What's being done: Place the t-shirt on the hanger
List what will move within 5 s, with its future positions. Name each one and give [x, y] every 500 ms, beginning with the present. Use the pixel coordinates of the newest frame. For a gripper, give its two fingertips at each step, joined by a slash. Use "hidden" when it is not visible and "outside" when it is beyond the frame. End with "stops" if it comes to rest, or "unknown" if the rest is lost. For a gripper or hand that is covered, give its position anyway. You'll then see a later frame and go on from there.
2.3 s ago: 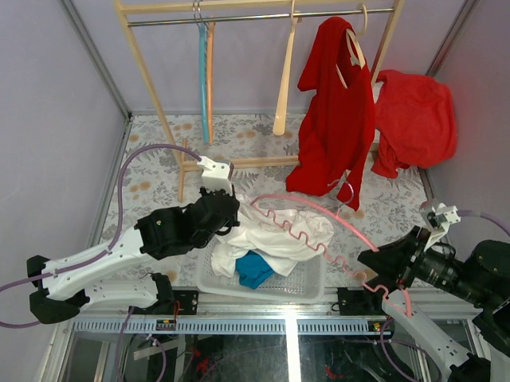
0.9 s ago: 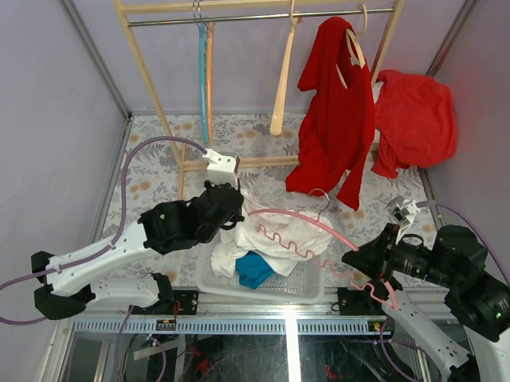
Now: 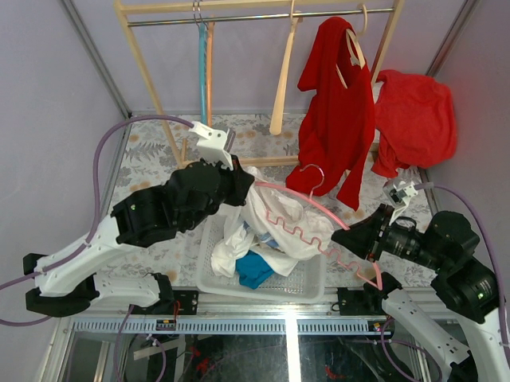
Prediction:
white t-shirt: [269, 228] [264, 227] [264, 231] [267, 236] stops
pink wavy hanger: [316, 221] [313, 219] [307, 219] [302, 225] [303, 231] [305, 233] [304, 232] [302, 230] [300, 230] [298, 229] [295, 223]
robot's left gripper: [251, 175]/[251, 175] [270, 153]/[271, 153] [228, 172]/[238, 174] [210, 213]/[223, 215] [200, 221]/[219, 221] [195, 214]/[214, 210] [199, 212]/[214, 208] [197, 213]/[211, 210] [198, 210]/[207, 208] [209, 200]/[209, 200] [217, 192]/[217, 192]
robot's right gripper: [332, 235]/[334, 233] [328, 229]/[330, 226] [327, 237]/[328, 235] [324, 238]/[325, 236] [324, 246]/[326, 244] [328, 247]/[330, 245] [327, 245]/[328, 243] [323, 243]/[325, 241] [323, 243]/[325, 241] [320, 243]/[321, 240] [315, 232]/[317, 230]

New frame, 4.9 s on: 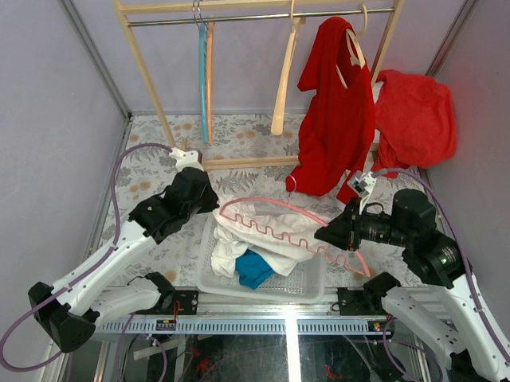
white t-shirt: [265, 236] [264, 235] [263, 234] [264, 235] [262, 232] [261, 226] [262, 219] [268, 215] [268, 220] [265, 219] [263, 217]
pink wavy hanger: [295, 225] [297, 218] [298, 216] [300, 220] [299, 218] [298, 209] [302, 198] [319, 195] [304, 204] [297, 208] [297, 212]
robot's left gripper: [216, 193]/[216, 193] [219, 188]/[219, 188] [220, 189]/[220, 189] [223, 188]/[223, 188] [228, 178]/[228, 178] [237, 167]/[237, 167] [265, 156]/[265, 156] [269, 162]/[269, 162] [292, 181]/[292, 181] [307, 200]/[307, 200] [311, 211]/[313, 212]
robot's right gripper: [315, 234]/[316, 232] [315, 226]/[317, 224] [322, 225]/[323, 223] [320, 229]/[322, 227] [316, 227]/[317, 225] [313, 218]/[315, 216] [322, 199]/[324, 196] [337, 205]/[339, 202] [324, 215]/[326, 212] [318, 218]/[319, 216] [324, 231]/[325, 228]

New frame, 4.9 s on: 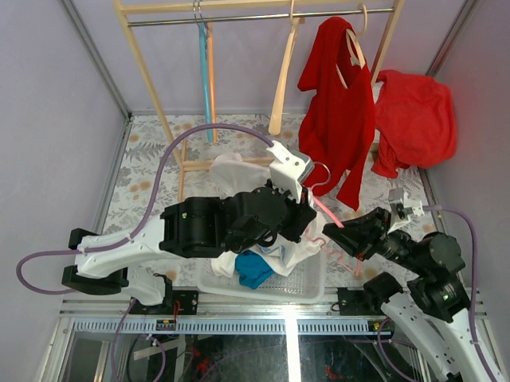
white t-shirt: [262, 217] [265, 218] [265, 219] [257, 227] [250, 237] [246, 242] [243, 243] [241, 244] [241, 245] stops
pink wavy hanger: [297, 212] [295, 215] [289, 213] [277, 220] [266, 231] [262, 236] [258, 235] [255, 235] [252, 237] [250, 238] [248, 240]
robot's left gripper: [312, 208]/[313, 209] [299, 217]/[309, 223] [253, 201]/[266, 209] [215, 191]/[232, 200] [219, 195]/[237, 209] [232, 211]/[249, 229] [242, 217]/[258, 238] [247, 217]/[259, 234] [245, 218]/[254, 228] [246, 219]/[254, 230] [253, 221]/[263, 235]
robot's right gripper: [324, 228]/[325, 225] [323, 237]/[324, 234] [318, 232]/[319, 230] [303, 233]/[303, 231] [300, 240]/[298, 237] [304, 245]/[302, 242] [301, 242]/[299, 240] [297, 239]/[295, 237] [295, 243]/[293, 240] [294, 242]/[292, 239] [288, 237]/[286, 235]

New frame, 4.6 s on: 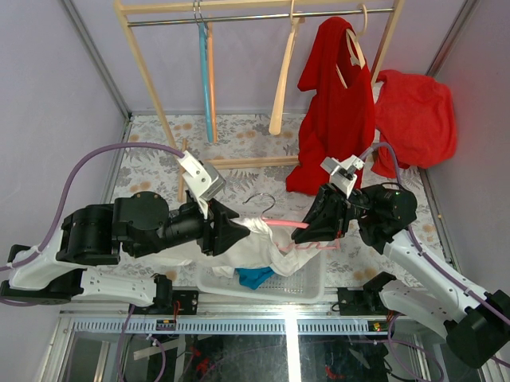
white t-shirt: [241, 247] [241, 250] [242, 253] [244, 257] [249, 266] [249, 265] [248, 265] [246, 266] [248, 266] [235, 263] [232, 268]
pink wavy hanger: [250, 237] [247, 241] [244, 248] [242, 257] [243, 262] [244, 262] [243, 262] [241, 262] [243, 262] [227, 258] [234, 253]
robot's left gripper: [245, 219]/[253, 230] [256, 224]/[265, 235] [256, 224]/[264, 235] [250, 232]/[250, 232] [251, 234]/[251, 234] [249, 234]/[249, 234] [249, 233]/[249, 233] [249, 232]/[249, 232] [248, 232]/[248, 232] [246, 227]/[246, 227] [240, 220]/[248, 229]
robot's right gripper: [294, 241]/[291, 238] [288, 240]/[286, 238] [288, 242]/[286, 239] [287, 221]/[286, 212] [285, 220]/[288, 211] [286, 227]/[290, 214] [281, 229]/[289, 206] [273, 229]/[284, 207] [270, 224]/[281, 206] [265, 231]/[267, 228] [273, 227]/[273, 226]

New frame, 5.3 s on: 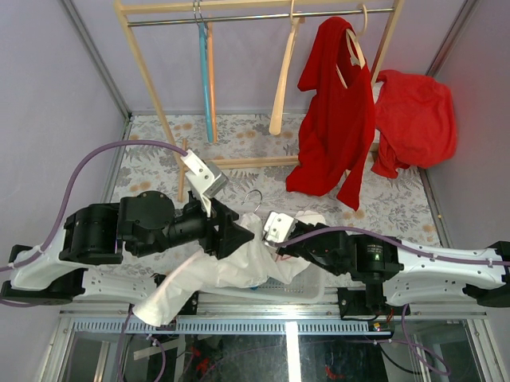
white t-shirt: [230, 266] [230, 263] [228, 267] [226, 266] [228, 269] [229, 271] [229, 270] [230, 269] [240, 261] [231, 255] [221, 253]
pink wavy hanger: [230, 251] [231, 248] [230, 254] [226, 254] [230, 257] [231, 260] [231, 259] [231, 257] [237, 247] [229, 240] [221, 236]
robot's left gripper: [241, 217]/[253, 232] [239, 216]/[255, 234] [244, 225]/[259, 241] [242, 231]/[250, 238] [238, 226]/[252, 240] [238, 230]/[252, 244] [244, 241]/[246, 243] [242, 238]/[244, 239] [244, 227]/[246, 228] [231, 214]/[233, 216] [224, 213]/[226, 215]
robot's right gripper: [273, 226]/[273, 225] [275, 221]/[275, 221] [274, 225]/[275, 225] [276, 227]/[276, 226] [278, 228]/[278, 228] [279, 228]/[279, 227] [280, 227]/[280, 226] [278, 225]/[278, 224] [289, 207]/[300, 192] [314, 236]/[326, 219] [302, 259]/[311, 246]

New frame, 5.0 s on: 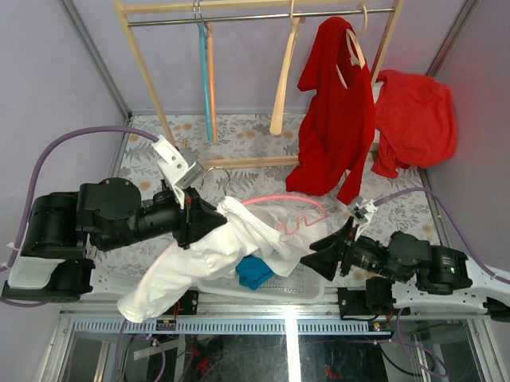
white t-shirt: [222, 253] [215, 253] [205, 253] [198, 253] [188, 254] [192, 260] [204, 266] [208, 269] [205, 268] [200, 264] [205, 254]
pink wavy hanger: [222, 236] [211, 236] [199, 238] [193, 237] [185, 237] [195, 245] [218, 251] [225, 253] [222, 253] [212, 249] [209, 238]
robot's left gripper: [224, 213]/[226, 215] [212, 214]/[213, 216] [200, 217]/[201, 219] [189, 216]/[190, 219] [179, 217]/[179, 220] [198, 230]/[199, 232] [224, 235]/[225, 238] [232, 237]/[233, 239] [228, 237]/[228, 240] [214, 232]/[215, 234] [210, 217]/[211, 219]
robot's right gripper: [300, 259]/[310, 246] [309, 252]/[314, 246] [300, 239]/[309, 235] [288, 223]/[302, 220] [279, 192]/[290, 195] [281, 205]/[280, 207] [276, 234]/[275, 234] [267, 250]/[268, 249] [262, 250]/[262, 250] [271, 230]/[271, 230] [283, 230]/[283, 230]

